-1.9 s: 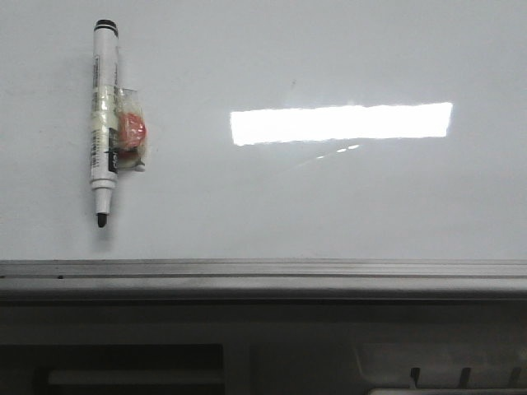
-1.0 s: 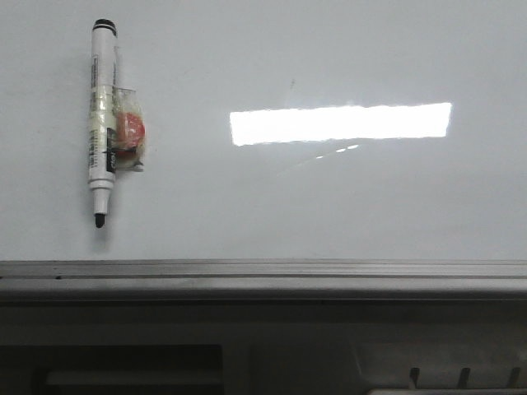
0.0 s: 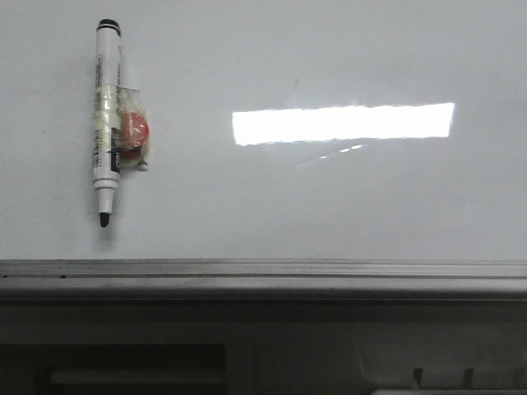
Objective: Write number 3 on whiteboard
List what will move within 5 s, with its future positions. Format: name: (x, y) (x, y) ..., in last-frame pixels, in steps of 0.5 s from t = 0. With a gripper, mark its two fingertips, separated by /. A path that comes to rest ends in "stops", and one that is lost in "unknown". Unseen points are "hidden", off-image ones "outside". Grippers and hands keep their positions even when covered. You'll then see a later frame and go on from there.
white marker with taped red magnet: (106, 123) (106, 123) (104, 124) (98, 103) (107, 3) (125, 0) (122, 0) (111, 0) hidden (243, 0) (261, 5)
black robot gripper: outside (25, 66)/(12, 87) (106, 169)/(64, 191) (107, 157)/(86, 168) (90, 34)/(71, 49) (110, 14)/(91, 29) (104, 19)/(84, 37) (97, 12)/(77, 25) outside outside outside

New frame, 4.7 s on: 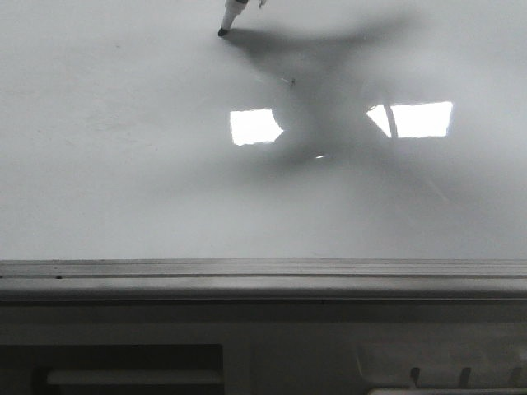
white marker with taped red magnet: (243, 0) (273, 8) (303, 16) (333, 25) hidden hidden hidden hidden hidden hidden (54, 3)
black robot gripper: outside outside outside (324, 18)/(354, 16) outside outside outside outside outside outside (94, 77)/(72, 91)

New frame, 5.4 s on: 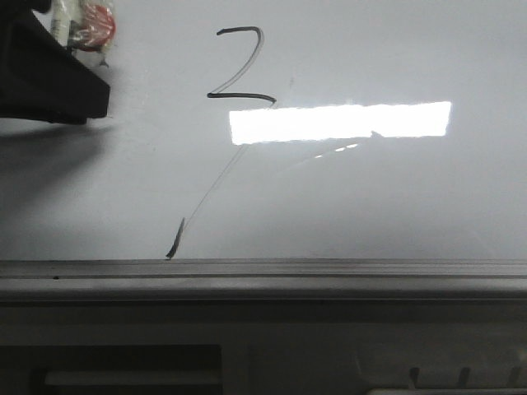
white marker with taped red magnet: (70, 23) (110, 64) (134, 87) stops
black robot gripper: (108, 100)/(86, 111) (136, 117)/(108, 127) (151, 114)/(112, 125) outside outside outside outside outside outside outside outside

